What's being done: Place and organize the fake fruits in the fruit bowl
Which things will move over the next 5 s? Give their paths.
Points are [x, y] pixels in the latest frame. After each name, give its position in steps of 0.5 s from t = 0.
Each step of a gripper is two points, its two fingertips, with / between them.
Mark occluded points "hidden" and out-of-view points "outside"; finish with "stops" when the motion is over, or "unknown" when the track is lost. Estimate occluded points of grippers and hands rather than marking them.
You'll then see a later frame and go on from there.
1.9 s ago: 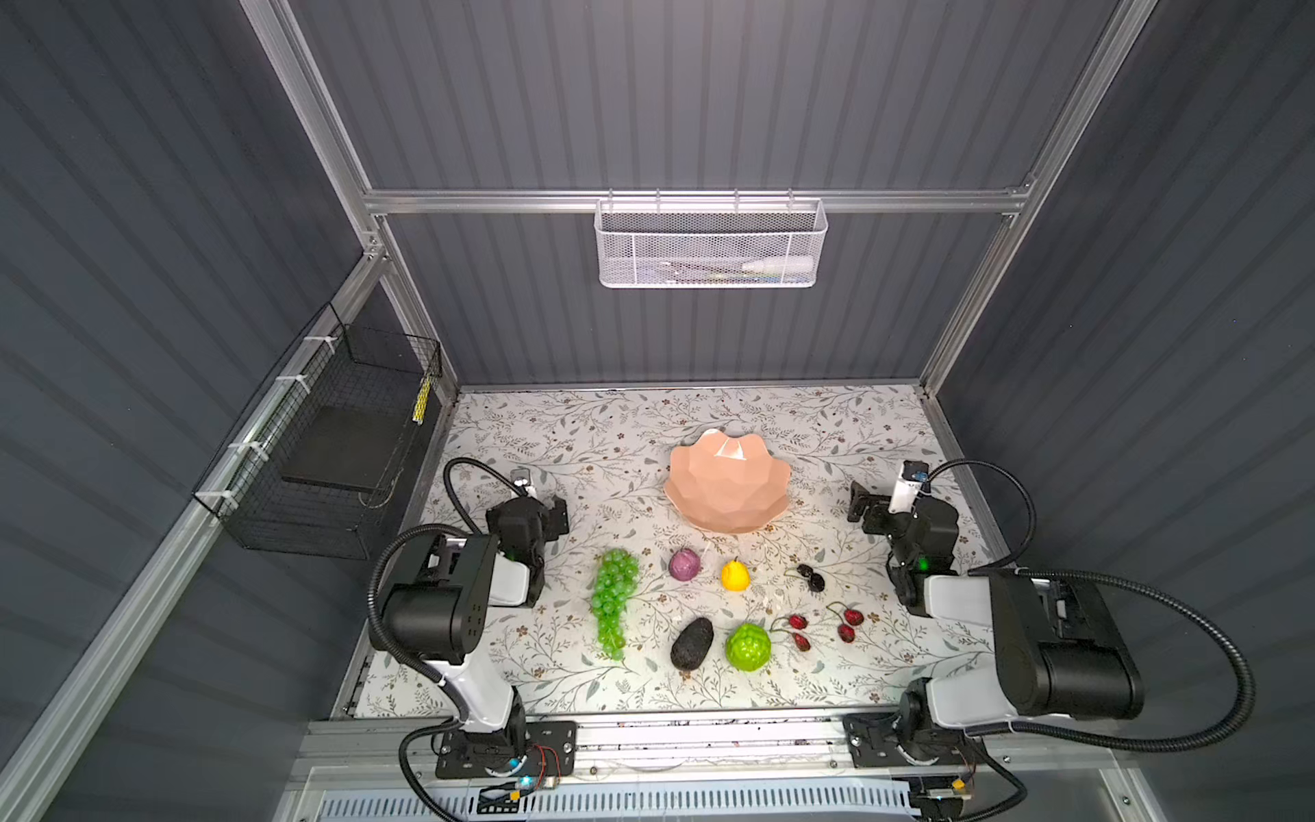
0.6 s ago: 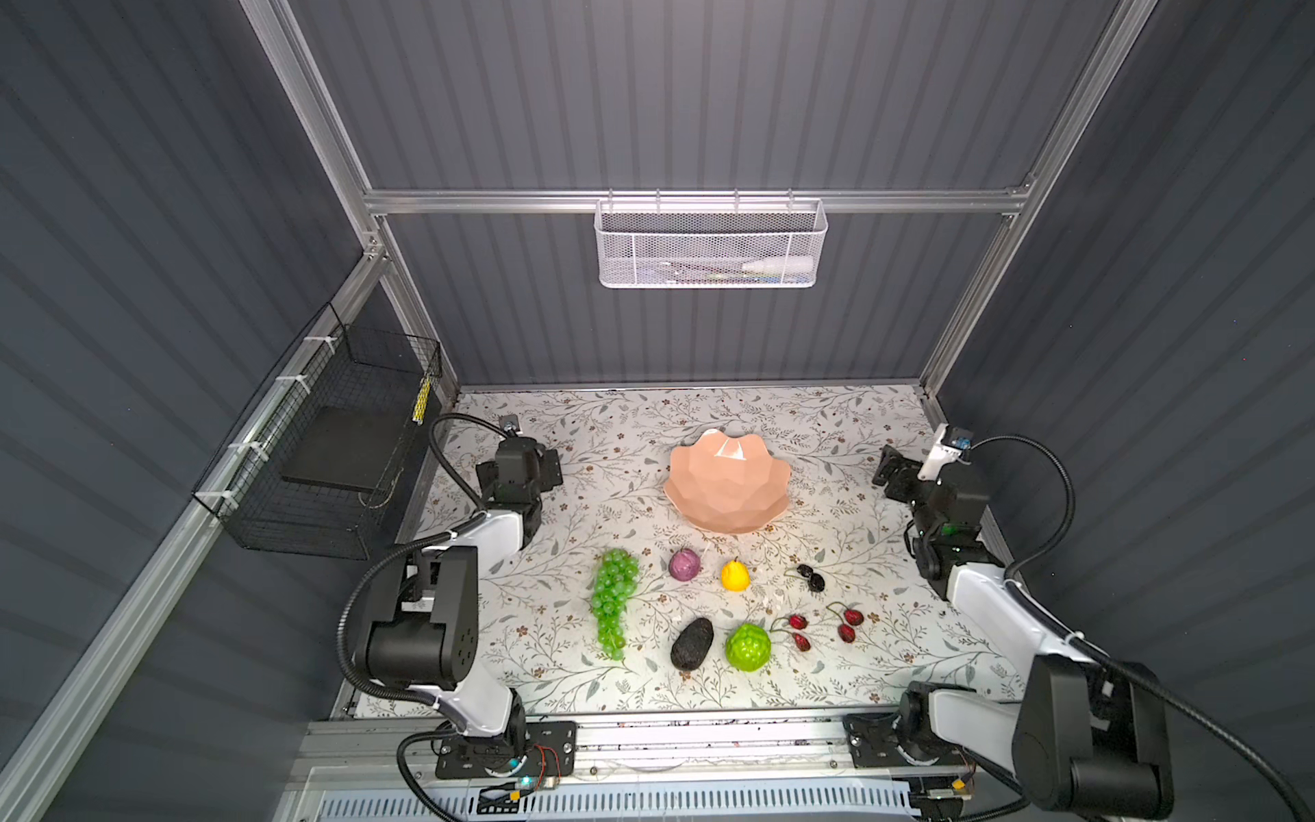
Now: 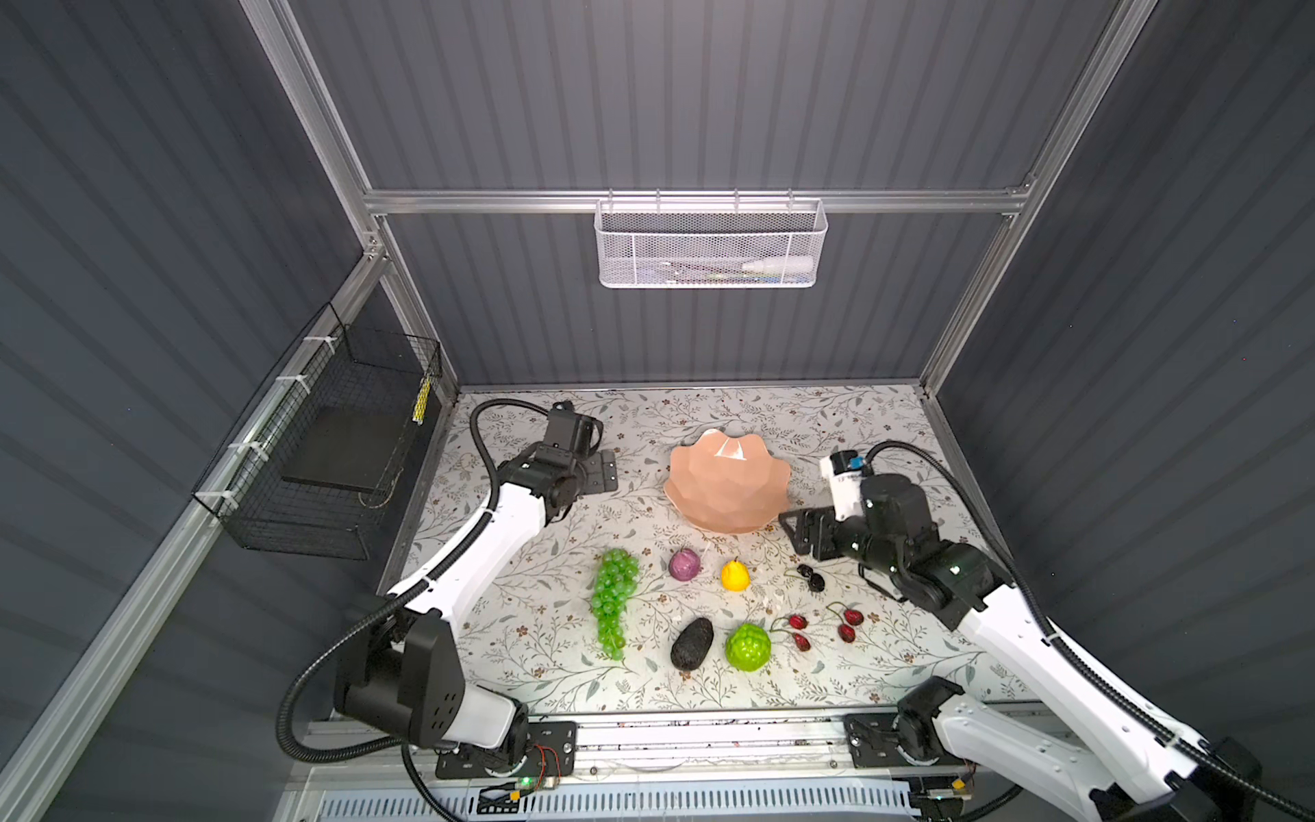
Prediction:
yellow lemon: [736, 575] [736, 575] hidden hidden [746, 491] hidden hidden [734, 481] stops
left gripper: [614, 454]/[616, 489] [653, 466]/[653, 506] [656, 469]/[657, 507] [657, 469]/[661, 508] [656, 476]/[659, 514] [652, 482]/[656, 519] [650, 483]/[654, 520] [649, 484]/[653, 521] [664, 488]/[665, 525] [708, 527]/[700, 561] [715, 545]/[703, 576]
right gripper: [795, 551]/[781, 518] [744, 606]/[729, 575] [736, 600]/[723, 570] [733, 596]/[721, 567] [746, 533]/[734, 504] [732, 495]/[721, 469] [728, 489]/[718, 464] [725, 491]/[715, 461] [731, 470]/[721, 439] [756, 511]/[746, 478] [761, 524]/[751, 491]

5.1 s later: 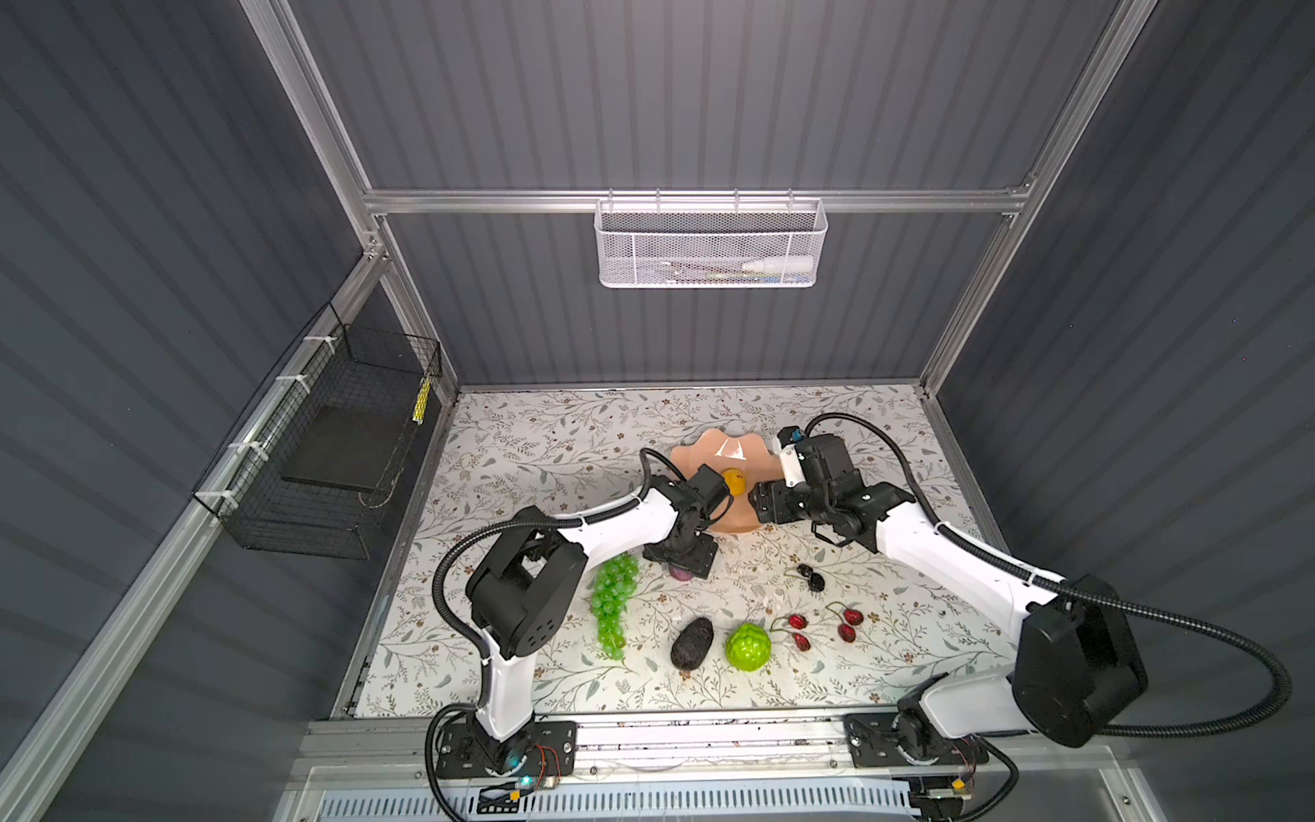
round purple fruit: [684, 563] [684, 563] [686, 531] [703, 473] [709, 475] stops
left gripper: [713, 547]/[701, 577] [709, 545]/[697, 575] [704, 508]/[695, 539] [720, 451]/[711, 481] [727, 452]/[717, 481] [729, 458]/[719, 487] [734, 446]/[727, 479] [714, 450]/[711, 487] [686, 491]/[686, 528] stops
right gripper: [760, 522]/[750, 489] [760, 524]/[750, 491] [765, 526]/[754, 493] [773, 537]/[761, 504] [781, 555]/[766, 522] [781, 555]/[766, 522] [781, 557]/[766, 524] [770, 594]/[752, 560] [744, 658]/[727, 621] stops

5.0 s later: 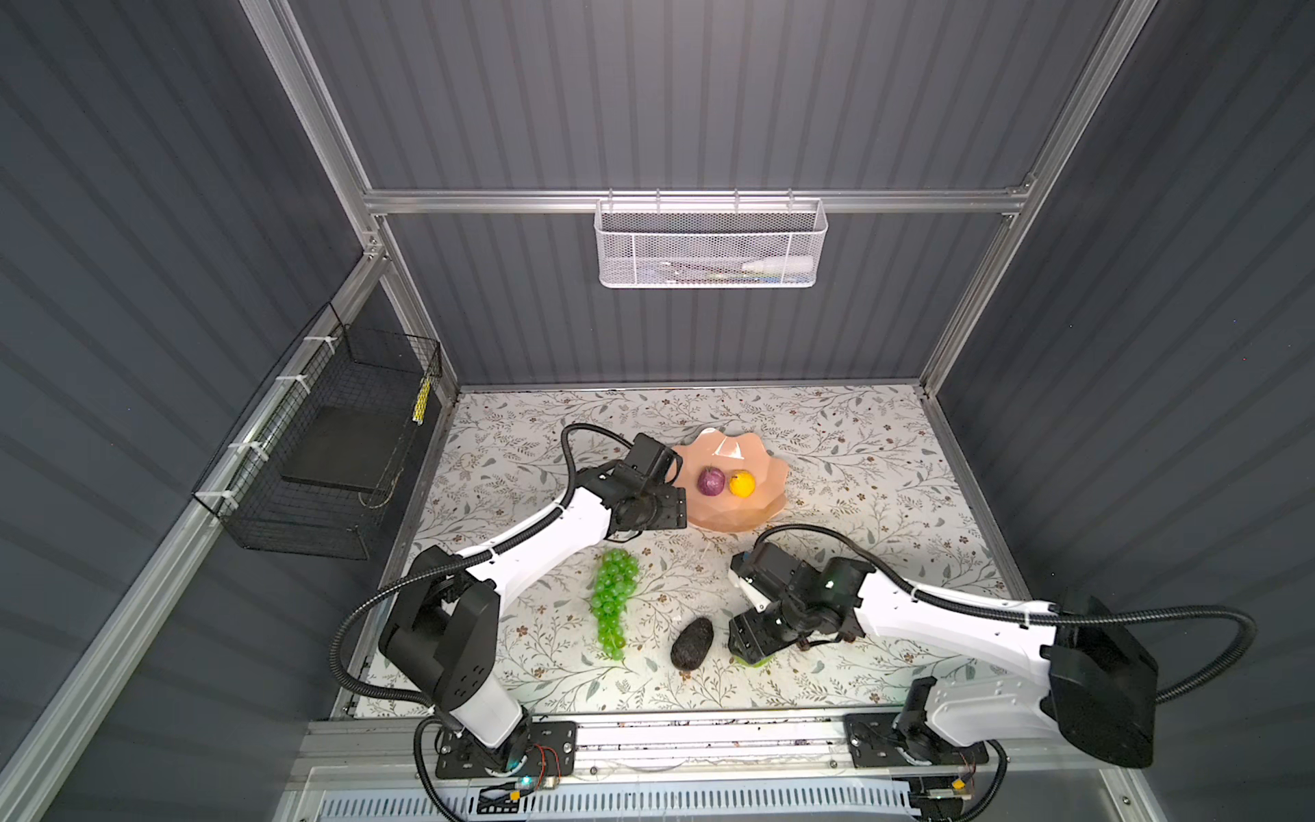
bumpy round green fruit: [754, 641] [758, 503] hidden [740, 499] stops
dark avocado: [692, 643] [692, 643] [692, 643] [692, 643] [692, 643] [692, 643] [693, 644] [694, 645] [708, 578] [712, 529] [711, 494]
left gripper: [684, 491]/[684, 528] [672, 493]/[672, 530] [662, 506]/[664, 545] [662, 506]/[664, 545] [668, 507]/[669, 546] [698, 552]/[692, 591] [719, 604]/[704, 639] [715, 633]/[686, 658] [725, 565]/[699, 589] [728, 518]/[705, 540] [726, 483]/[705, 504]
right gripper: [746, 660]/[732, 627] [752, 524]/[740, 493] [732, 512]/[723, 481] [730, 515]/[722, 486] [728, 516]/[718, 485] [735, 507]/[724, 473] [746, 505]/[735, 470] [750, 520]/[740, 485] [759, 513]/[749, 478] [767, 513]/[756, 478] [774, 520]/[762, 485]

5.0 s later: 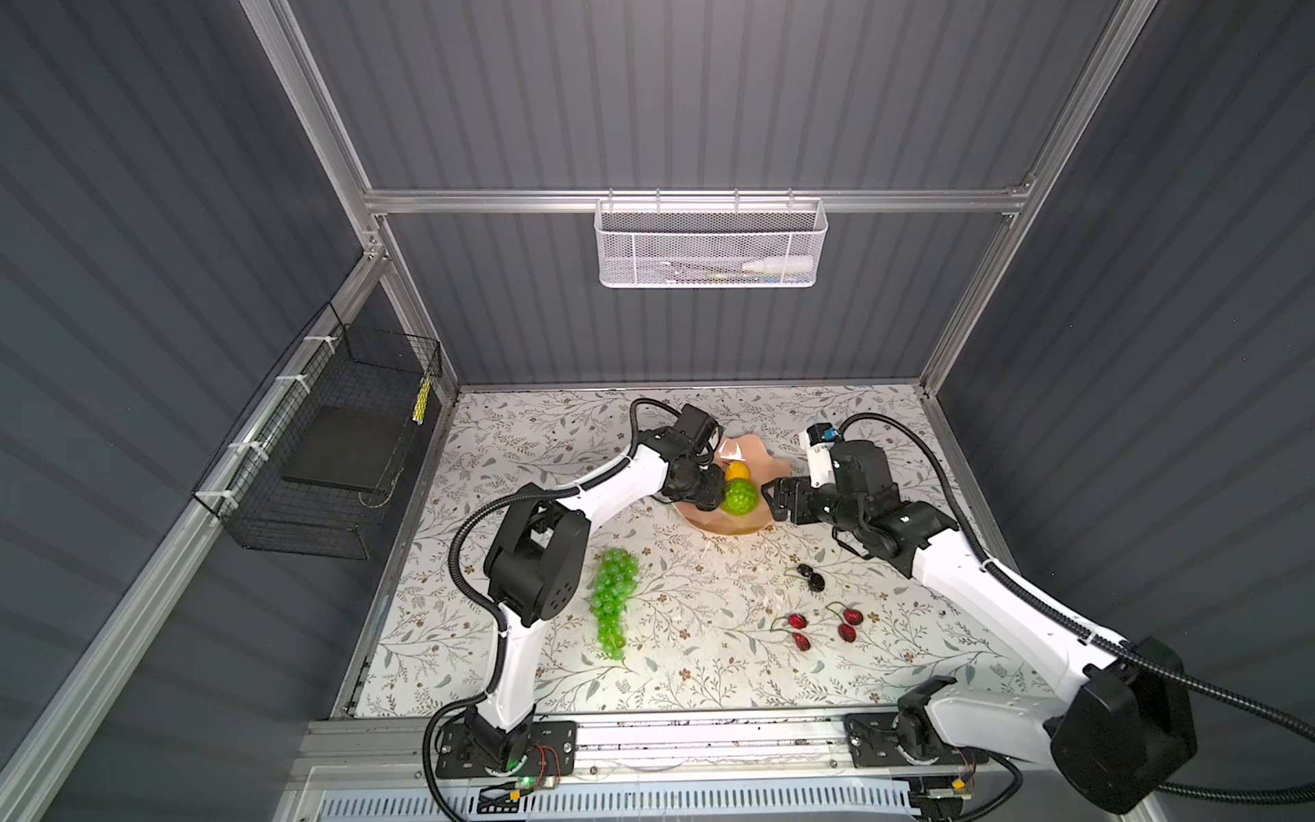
green grape bunch: [612, 598] [612, 598] [612, 598] [612, 598] [612, 598] [612, 598] [612, 598] [615, 591] [631, 567] [690, 483] [744, 481]
left gripper: [725, 481]/[705, 501] [731, 483]/[708, 503] [733, 476]/[717, 503] [712, 470]/[694, 499] [660, 529]/[614, 535] [644, 554]/[600, 552] [633, 555]/[615, 555] [635, 544]/[621, 545] [643, 528]/[633, 534] [690, 446]/[686, 454] [748, 442]/[744, 450]
right gripper: [775, 520]/[762, 485] [780, 534]/[767, 500] [782, 543]/[770, 508] [776, 543]/[763, 511] [765, 537]/[752, 506] [760, 537]/[748, 506] [760, 539]/[747, 508] [760, 540]/[746, 511] [760, 540]/[746, 510] [764, 536]/[752, 503] [781, 524]/[768, 491]

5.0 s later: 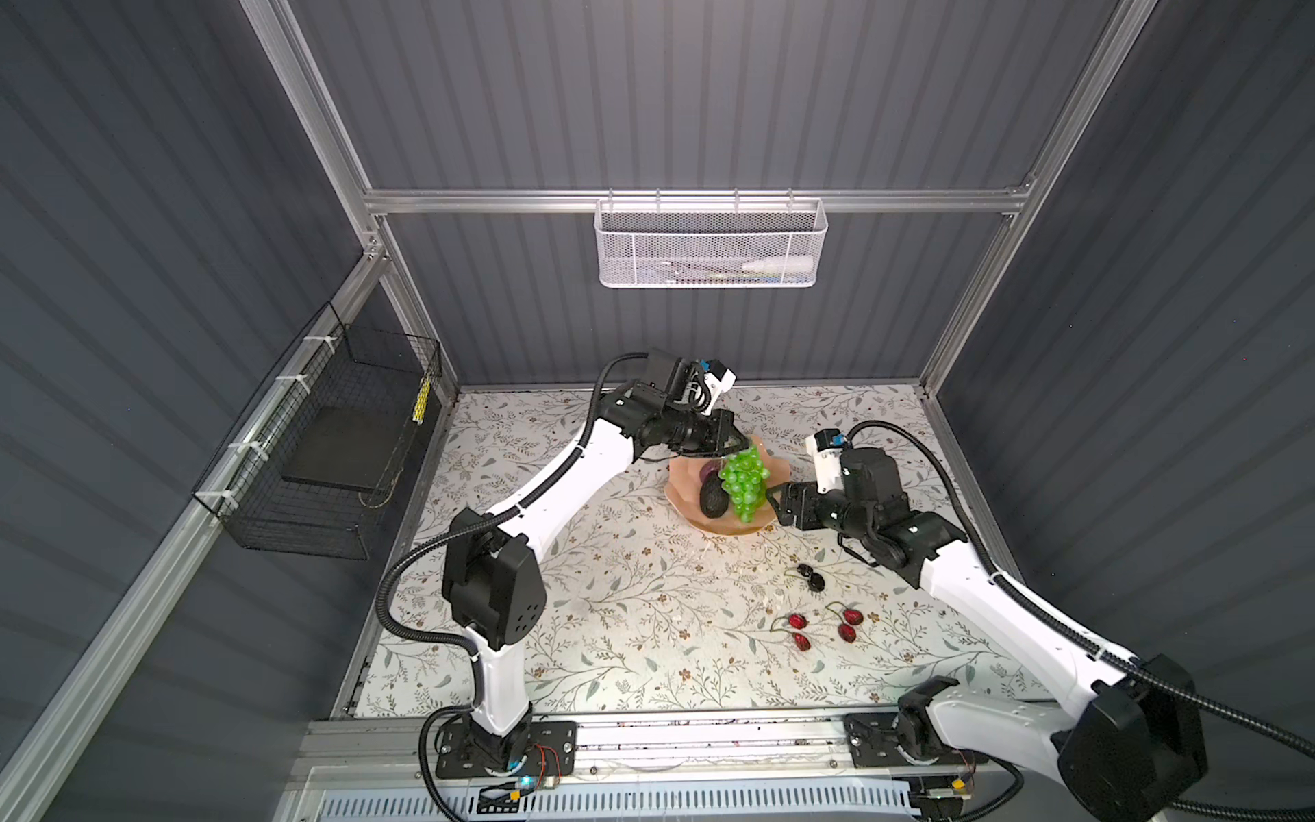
green grape bunch: [744, 481] [735, 494] [712, 496] [701, 497] stops
left gripper: [748, 442]/[744, 450] [739, 459]/[732, 467] [709, 460]/[703, 469] [694, 460]/[690, 469] [691, 456]/[687, 465] [688, 450]/[684, 460] [676, 450]/[675, 469] [679, 452]/[679, 472] [665, 444]/[663, 467] [652, 480]/[650, 501] [649, 487]/[647, 509]
right gripper: [781, 524]/[768, 491] [781, 525]/[767, 490] [772, 524]/[760, 491] [756, 516]/[742, 485] [751, 515]/[736, 484] [750, 514]/[734, 483] [754, 519]/[739, 490] [756, 522]/[742, 491] [792, 549]/[780, 520] [822, 580]/[812, 555] [795, 576]/[789, 547]

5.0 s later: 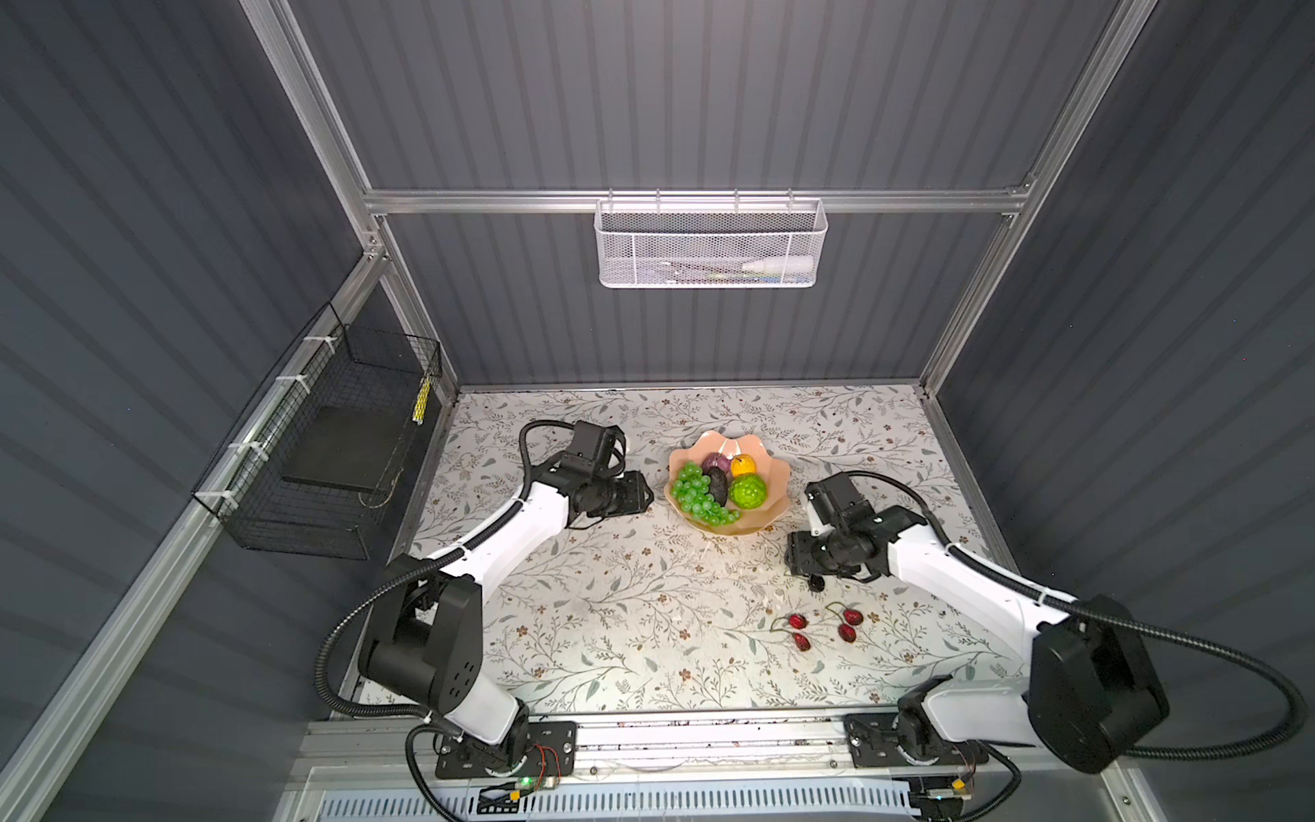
right gripper: [793, 575]/[787, 547] [780, 592]/[767, 562] [783, 598]/[768, 569] [779, 593]/[767, 571] [782, 584]/[772, 559] [779, 580]/[768, 553] [770, 583]/[753, 559] [771, 578]/[751, 557] [779, 574]/[763, 558] stops

